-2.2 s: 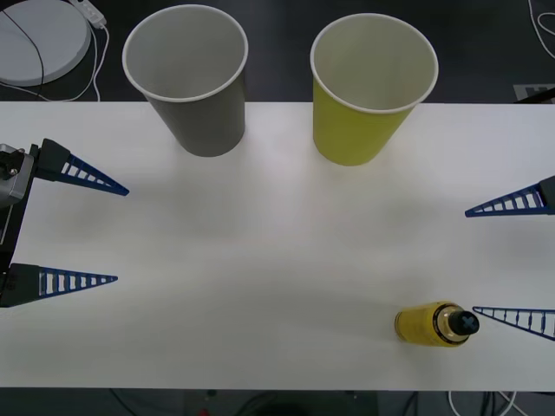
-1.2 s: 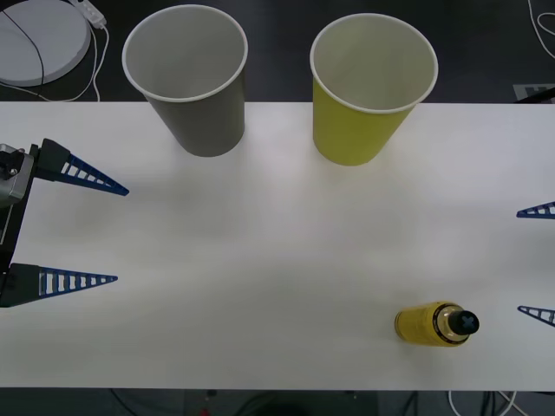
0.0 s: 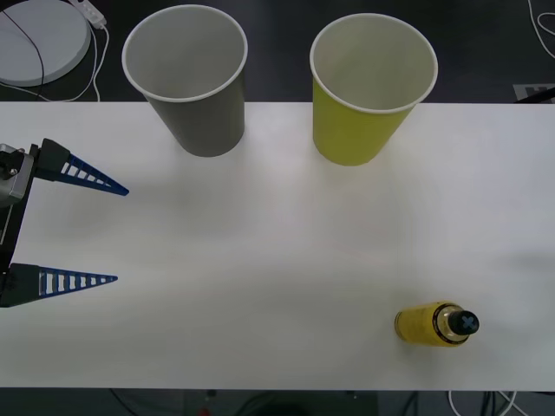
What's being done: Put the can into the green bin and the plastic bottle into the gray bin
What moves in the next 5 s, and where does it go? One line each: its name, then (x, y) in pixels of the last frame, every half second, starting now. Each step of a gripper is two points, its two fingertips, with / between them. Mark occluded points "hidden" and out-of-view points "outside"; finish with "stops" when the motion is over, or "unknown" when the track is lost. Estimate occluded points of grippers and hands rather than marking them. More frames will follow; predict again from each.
yellow plastic bottle with black cap: (436, 324) (436, 324) (436, 324) (436, 324) (436, 324) (436, 324) (436, 323) (436, 322) (442, 318) (456, 307) (478, 299)
robot's right gripper: outside (541, 358)/(545, 288) (515, 355)/(519, 287) (495, 354)/(497, 285) (474, 356)/(472, 285) (455, 362)/(451, 290) (439, 357)/(433, 286) (433, 348)/(427, 296) (432, 326)/(430, 312) (448, 312)/(447, 298) (472, 300)/(471, 286)

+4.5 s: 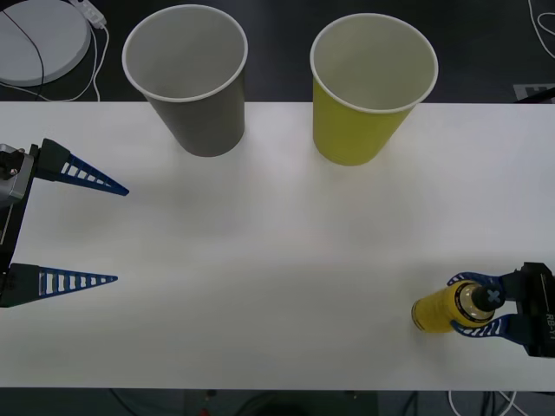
yellow plastic bottle with black cap: (457, 307) (479, 299) (491, 292) (493, 284) (481, 275) (463, 258) (445, 242) (431, 222) (409, 198) (393, 162) (377, 123)
robot's right gripper: (449, 311)/(448, 297) (473, 300)/(473, 285) (481, 289)/(483, 275) (481, 279)/(484, 264) (465, 263)/(471, 249) (445, 241)/(453, 227) (427, 224)/(436, 211) (410, 204)/(419, 191) (384, 180)/(392, 167) (376, 140)/(383, 127) (349, 103)/(356, 92)

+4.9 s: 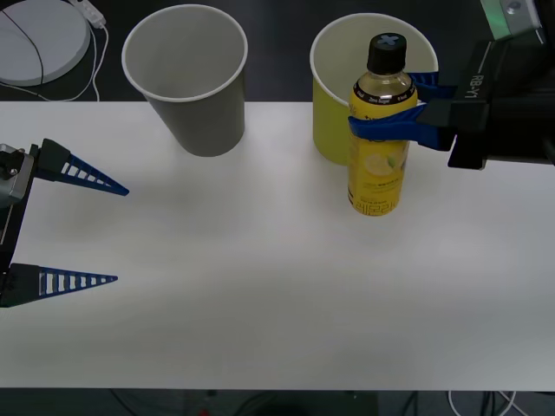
yellow plastic bottle with black cap: (381, 128) (355, 89) (330, 54) (297, 31) (265, 22) (231, 17) (208, 11) (198, 8) (194, 21) (191, 48) (191, 72)
robot's right gripper: (353, 108)/(360, 97) (328, 63)/(335, 53) (299, 21)/(306, 12) outside outside outside outside outside outside outside outside

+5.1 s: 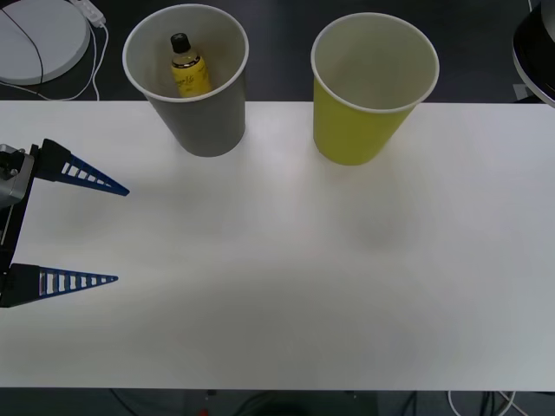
yellow plastic bottle with black cap: (192, 75) (188, 71) (196, 69) (206, 71) stops
robot's right gripper: outside outside outside outside (236, 11)/outside (290, 47)/outside (343, 95)/(359, 32) (382, 152)/(393, 81) (418, 218)/(420, 139) (441, 282)/(437, 195) (457, 305)/(451, 215)

